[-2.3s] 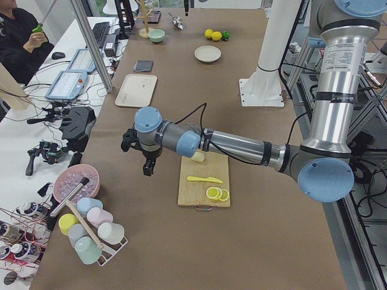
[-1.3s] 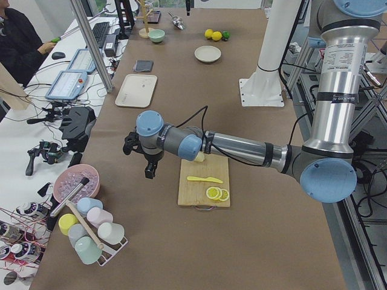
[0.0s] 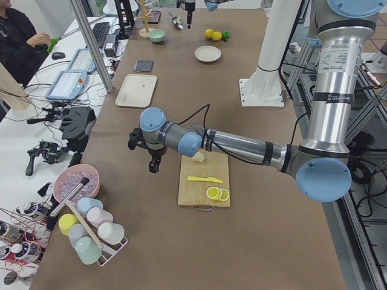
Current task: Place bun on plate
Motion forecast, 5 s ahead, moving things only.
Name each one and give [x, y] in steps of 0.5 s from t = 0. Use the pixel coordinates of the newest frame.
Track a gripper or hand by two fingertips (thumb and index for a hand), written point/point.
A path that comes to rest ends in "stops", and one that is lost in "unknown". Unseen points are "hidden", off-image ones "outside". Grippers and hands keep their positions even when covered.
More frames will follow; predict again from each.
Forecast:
round cream plate: [207, 54] [207, 54] [207, 54] [207, 54] [203, 59] [199, 63] [197, 72] [196, 79] [194, 87] stops
hand on the left: [46, 36]/[50, 39] outside outside outside outside [3, 7]/[5, 2] [4, 7]/[7, 2] [6, 7]/[10, 2] [7, 7]/[12, 2] stops
robot's left gripper: [156, 170]/[163, 153] [157, 170]/[164, 153] [157, 169]/[163, 152] [157, 167]/[163, 149] [159, 165]/[165, 148] [167, 157]/[171, 141] [185, 159]/[187, 144] [194, 163]/[196, 148] [197, 166]/[200, 153] [197, 166]/[200, 154] [197, 162]/[199, 154]
robot's right gripper: [189, 29]/[190, 24] [198, 42]/[198, 38] [204, 49]/[204, 44] [206, 50]/[205, 47] [205, 50]/[205, 50] [200, 55]/[200, 55] [199, 70]/[199, 70] [196, 78]/[196, 78] stops

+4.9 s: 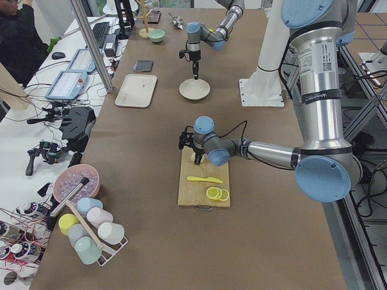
pale bun: [198, 157] [193, 139] [189, 122] [188, 107] [191, 97] [194, 89] stops
hand on the right: [24, 1]/[27, 0] [23, 1]/[26, 0] [22, 2]/[25, 0] [22, 2]/[24, 0] [22, 2]/[25, 0] [22, 2]/[25, 0] [22, 3]/[24, 0] [25, 5]/[26, 2] [44, 16]/[46, 16] [47, 22]/[50, 23] [45, 26]/[48, 28]
robot's left gripper: [197, 164]/[199, 155] [197, 157]/[199, 151] [189, 133]/[191, 127] [188, 104]/[189, 98] [195, 90]/[195, 85] [195, 90]/[196, 84] [194, 89]/[195, 81] [178, 92]/[181, 81] [164, 132]/[171, 119] [161, 171]/[169, 155] [166, 177]/[172, 160]
robot's right gripper: [196, 80]/[197, 78] [193, 75]/[195, 71] [188, 62]/[190, 59] [184, 49]/[185, 46] [181, 41]/[182, 38] [179, 36]/[180, 32] [178, 32]/[179, 29] [176, 25]/[176, 22] [178, 14]/[177, 10] [181, 13]/[180, 8] [184, 13]/[182, 8]

